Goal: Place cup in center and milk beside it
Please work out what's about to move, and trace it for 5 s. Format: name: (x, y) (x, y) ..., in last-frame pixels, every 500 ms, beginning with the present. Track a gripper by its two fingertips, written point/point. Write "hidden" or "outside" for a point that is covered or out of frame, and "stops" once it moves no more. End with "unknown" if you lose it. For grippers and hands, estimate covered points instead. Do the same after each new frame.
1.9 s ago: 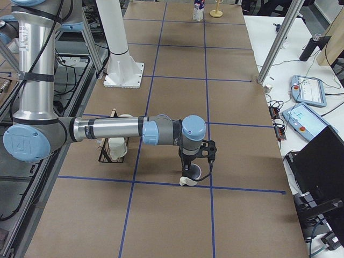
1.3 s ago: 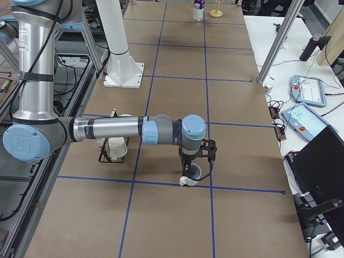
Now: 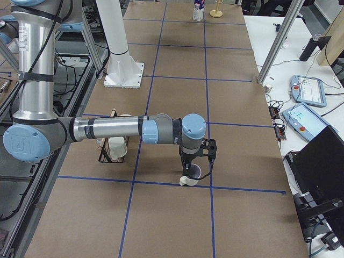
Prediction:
white mug with dark interior: (191, 175) (191, 175) (191, 175) (191, 175) (191, 175) (193, 170) (195, 164) (198, 155) (201, 124) (205, 92) (206, 71)
left gripper: (185, 173)/(186, 168) (187, 174)/(188, 170) (189, 176)/(190, 172) (195, 182)/(196, 177) (204, 190)/(204, 185) (205, 184)/(205, 180) (206, 178)/(206, 175) (208, 168)/(208, 166) (208, 132)/(208, 130) (209, 96)/(209, 94) (208, 72)/(208, 70)

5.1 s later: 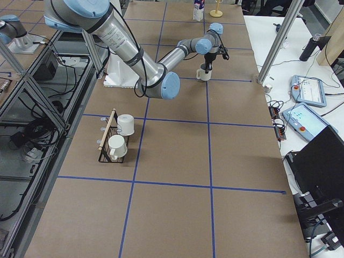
left gripper: (207, 73)/(207, 71) (208, 76)/(208, 74) (212, 81)/(212, 78) (215, 85)/(216, 82) (216, 87)/(217, 84) (216, 88)/(217, 85) (216, 88)/(217, 86) (216, 88)/(217, 86) (216, 89)/(217, 86) stops

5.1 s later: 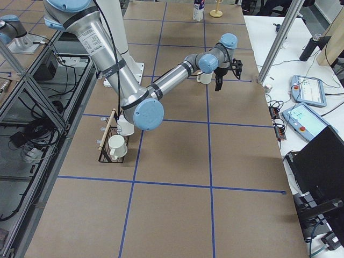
blue and white milk carton: (198, 10) (204, 9) (210, 8) (209, 27) (207, 50) (207, 58) (207, 62) stops
left gripper: (217, 91)/(218, 89) (219, 101)/(221, 98) (222, 110)/(223, 108) (215, 129)/(217, 127) (208, 146)/(210, 143) (208, 147)/(209, 144) (207, 149)/(209, 147) (207, 153)/(209, 151) (206, 158)/(208, 155) (203, 164)/(204, 161) (200, 170)/(201, 167)
right gripper: outside outside outside outside (209, 39)/(209, 36) (209, 48)/(209, 45) (209, 44)/(209, 41) (209, 31)/(209, 28) (210, 21)/(209, 19) outside outside

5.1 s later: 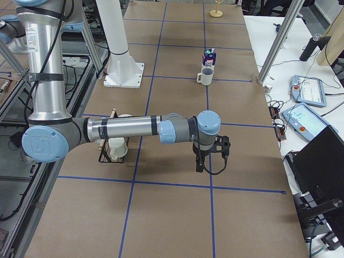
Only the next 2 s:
left gripper: (199, 172)/(200, 169) (196, 175)/(197, 172) (193, 177)/(194, 174) (191, 179)/(192, 176) (190, 180)/(192, 176)

